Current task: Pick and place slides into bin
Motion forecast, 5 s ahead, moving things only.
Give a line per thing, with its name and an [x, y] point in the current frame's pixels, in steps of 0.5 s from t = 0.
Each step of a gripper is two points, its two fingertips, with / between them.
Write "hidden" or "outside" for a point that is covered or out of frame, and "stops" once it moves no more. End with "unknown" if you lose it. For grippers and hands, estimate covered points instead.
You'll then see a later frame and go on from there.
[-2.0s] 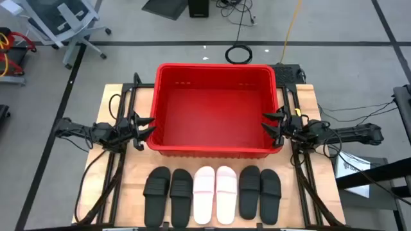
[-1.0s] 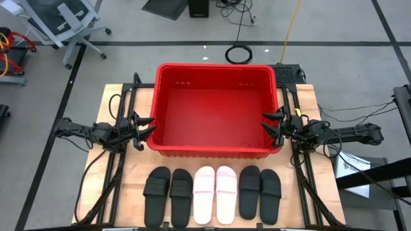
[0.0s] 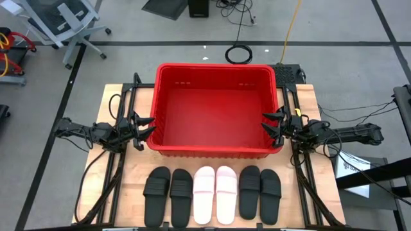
robot's left gripper: [154, 119]/[156, 127] [154, 119]/[156, 127] [154, 119]/[156, 127] [154, 119]/[156, 127] [155, 121]/[153, 126] [152, 119]/[149, 122] [151, 119]/[147, 122] [150, 117]/[145, 119] [150, 115]/[145, 117] [145, 113]/[138, 114] [116, 89]/[106, 94]
robot's right gripper: [260, 125]/[261, 116] [260, 125]/[261, 116] [260, 124]/[261, 116] [263, 123]/[263, 115] [271, 117]/[267, 112] [272, 114]/[268, 111] [275, 112]/[270, 108] [281, 105]/[276, 103] [288, 102]/[281, 99] [307, 95]/[297, 89] [332, 86]/[321, 74]

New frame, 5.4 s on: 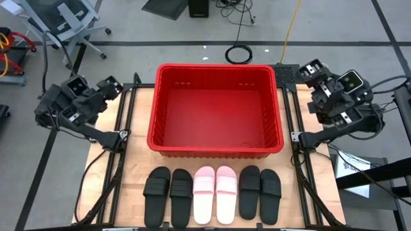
black slide sandal: [157, 196] [157, 196] [157, 196] [157, 196] [157, 196] [157, 196] [157, 196] [157, 196] [157, 194] [155, 184] [154, 184]
robot's left gripper: [114, 86]/[103, 96] [105, 112]/[83, 123] [123, 144]/[100, 159] [160, 184]/[149, 205] [163, 208]/[157, 227] [157, 217]/[153, 230] [157, 206]/[154, 217] [153, 193]/[152, 202] [156, 185]/[156, 194] [158, 168]/[158, 175] [154, 164]/[155, 171]
robot's right gripper: [335, 90]/[322, 74] [317, 114]/[303, 97] [328, 153]/[309, 136] [314, 183]/[294, 166] [270, 172]/[257, 156] [247, 163]/[238, 148] [229, 168]/[223, 153] [227, 169]/[221, 155] [229, 171]/[222, 157] [230, 168]/[223, 154] [229, 166]/[223, 152]

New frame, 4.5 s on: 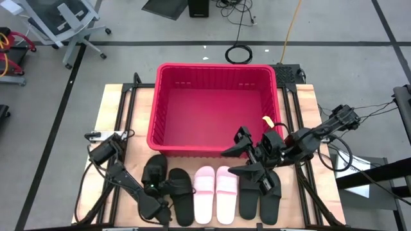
black slide sandal: [155, 184] [154, 184] [154, 187] [155, 194] [159, 206] [164, 211] [168, 185] [171, 160] [178, 132] [179, 110] [182, 103]
robot's left gripper: [158, 168]/[158, 175] [154, 164]/[155, 171] [151, 169]/[151, 170] [153, 179]/[153, 180] [156, 192]/[156, 192] [169, 203]/[169, 203] [180, 194]/[180, 194] [175, 143]/[175, 143] [180, 110]/[180, 110] [176, 86]/[176, 86] [183, 85]/[183, 85]
robot's right gripper: [230, 168]/[223, 154] [229, 166]/[223, 152] [228, 162]/[221, 149] [227, 161]/[221, 148] [226, 158]/[220, 145] [227, 156]/[221, 143] [242, 146]/[233, 133] [240, 137]/[232, 124] [247, 109]/[241, 97] [250, 83]/[247, 72] [250, 71]/[248, 62]

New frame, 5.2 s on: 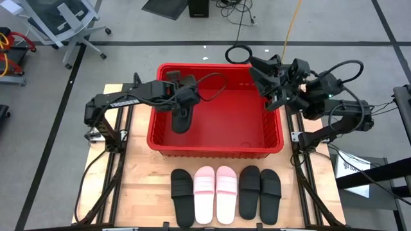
black slide sandal: [184, 105] [184, 107] [180, 106] [176, 104] [176, 103] [177, 106] [177, 107] stops
robot's left gripper: [182, 89]/[182, 89] [182, 93]/[182, 93] [180, 93]/[180, 93] [177, 91]/[177, 91] [178, 92]/[178, 92] [178, 94]/[178, 95] [178, 94]/[177, 97] [177, 94]/[177, 102] [178, 97]/[177, 105] [179, 96]/[179, 105] [174, 101]/[177, 110]
robot's right gripper: [251, 67]/[251, 58] [248, 72]/[248, 63] [244, 75]/[245, 66] [245, 74]/[245, 66] [245, 74]/[245, 65] [245, 74]/[245, 65] [245, 74]/[245, 65] [245, 76]/[244, 67] [245, 82]/[244, 73] [240, 89]/[239, 80] [238, 93]/[237, 84]

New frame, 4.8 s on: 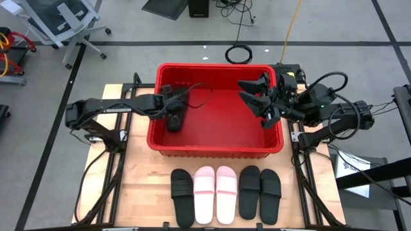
robot's left gripper: [176, 97]/[178, 107] [175, 109]/[178, 119] [186, 127]/[187, 139] [184, 146]/[182, 160] [182, 168]/[180, 182] [190, 185]/[189, 199] [187, 196]/[185, 209] [184, 195]/[183, 205] [182, 177]/[182, 187] [180, 176]/[180, 179] [178, 187]/[178, 187]
robot's right gripper: [240, 92]/[238, 83] [239, 90]/[238, 81] [238, 86]/[237, 77] [236, 96]/[233, 87] [240, 117]/[235, 107] [242, 141]/[235, 130] [244, 152]/[236, 140] [243, 153]/[235, 141] [243, 155]/[235, 143] [244, 161]/[236, 148] [238, 158]/[232, 146]

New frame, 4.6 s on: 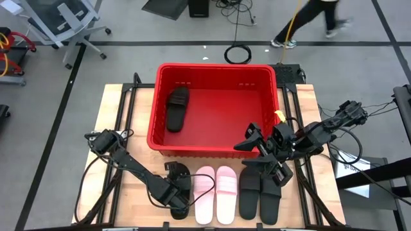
black slide sandal: [180, 191] [176, 198] [172, 205] [168, 212] [168, 162] [179, 111] [168, 84] [170, 86] [175, 89] [179, 93] [177, 102]
robot's left gripper: [179, 178]/[179, 179] [178, 189]/[178, 189] [183, 200]/[183, 200] [189, 200]/[189, 201] [177, 139]/[177, 140] [176, 91]/[176, 92] [167, 63]/[168, 64] [172, 68]/[173, 70] [178, 75]/[178, 77] [179, 75]/[180, 77] [177, 84]/[177, 85]
robot's right gripper: [244, 161]/[236, 148] [238, 158]/[232, 145] [236, 156]/[231, 143] [236, 154]/[231, 141] [236, 153]/[231, 141] [235, 148]/[231, 136] [232, 130]/[229, 119] [229, 101]/[228, 93] [230, 80]/[231, 73] [251, 65]/[254, 59] [255, 67]/[257, 60]

